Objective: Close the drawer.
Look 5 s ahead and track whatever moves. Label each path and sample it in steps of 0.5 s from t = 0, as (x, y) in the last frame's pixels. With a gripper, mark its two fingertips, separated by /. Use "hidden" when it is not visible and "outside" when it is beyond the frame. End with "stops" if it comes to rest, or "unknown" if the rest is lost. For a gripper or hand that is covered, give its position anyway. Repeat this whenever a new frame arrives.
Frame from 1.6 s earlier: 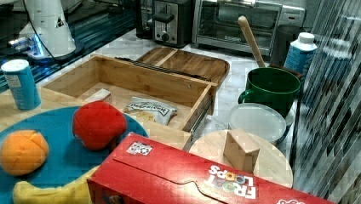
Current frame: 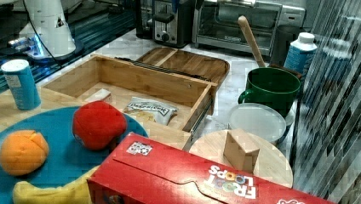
wooden drawer with black handle: (137, 97) (137, 97) (137, 97) (137, 97) (137, 97) (136, 98) (131, 102) (121, 112) (100, 132) (91, 141) (90, 142)
white chip bag: (150, 112) (150, 112) (150, 112) (150, 112) (150, 112) (149, 113) (145, 117) (140, 123) hidden hidden hidden
small white packet: (98, 98) (98, 98) (98, 98) (98, 98) (98, 98) (97, 99) (91, 103) (85, 108) hidden hidden hidden
robot gripper: (174, 13)/(176, 12) (180, 30)/(182, 29) (186, 47)/(189, 45) (179, 59)/(181, 58) (163, 69)/(165, 68) (170, 72)/(172, 71) (165, 77)/(167, 75) (157, 85)/(159, 83) (144, 104)/(146, 101) (138, 113)/(140, 110) (137, 114)/(139, 112)

